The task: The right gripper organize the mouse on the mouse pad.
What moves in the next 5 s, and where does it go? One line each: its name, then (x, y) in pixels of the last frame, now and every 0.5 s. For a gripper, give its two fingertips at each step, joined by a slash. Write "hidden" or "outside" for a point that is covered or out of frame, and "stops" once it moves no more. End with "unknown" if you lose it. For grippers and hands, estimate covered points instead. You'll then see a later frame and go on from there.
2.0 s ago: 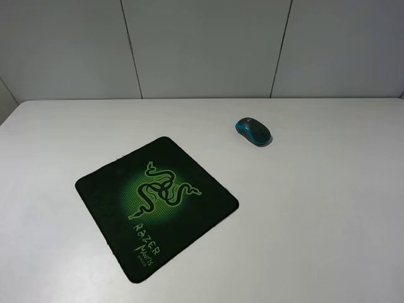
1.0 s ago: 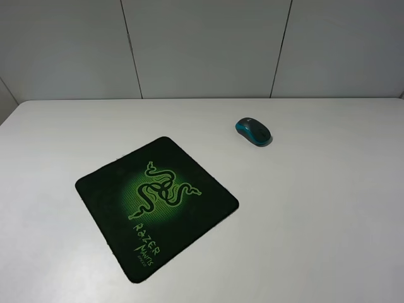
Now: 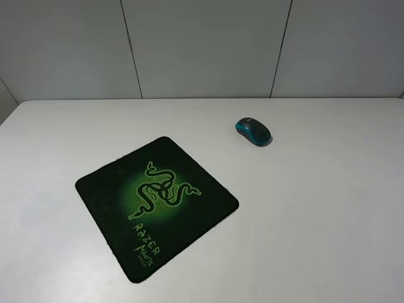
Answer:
right gripper: outside (356, 86)/(400, 67) (287, 100)/(328, 81) (253, 112)/(287, 93) (247, 119)/(278, 103) (246, 127)/(274, 112) (243, 133)/(271, 119) (241, 140)/(267, 127) (239, 141)/(264, 127) (237, 141)/(263, 128) (243, 141)/(262, 128)

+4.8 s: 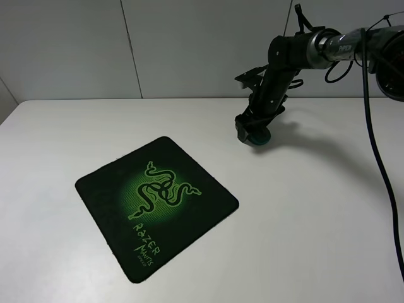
gray and teal mouse: (254, 132) (256, 128) (257, 123) (245, 117) (217, 128) (195, 147) (175, 167) (155, 186) stops
right gripper: (242, 142)/(262, 129) (245, 137)/(263, 126) (248, 133)/(265, 122) (236, 128)/(253, 117) (207, 140)/(225, 127) (185, 159)/(203, 144) (165, 178)/(184, 162) (145, 197)/(166, 179) (142, 201)/(170, 177) (138, 204)/(174, 174) (138, 178)/(180, 147)

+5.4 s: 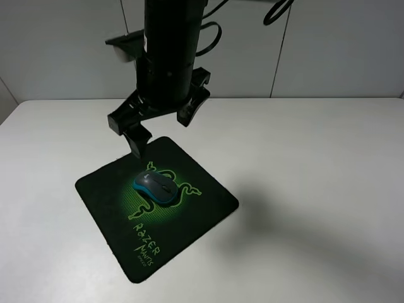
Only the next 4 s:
right gripper: (138, 158)/(185, 126) (190, 172)/(248, 134) (275, 208)/(346, 163) (372, 235)/(396, 157) outside outside outside outside outside

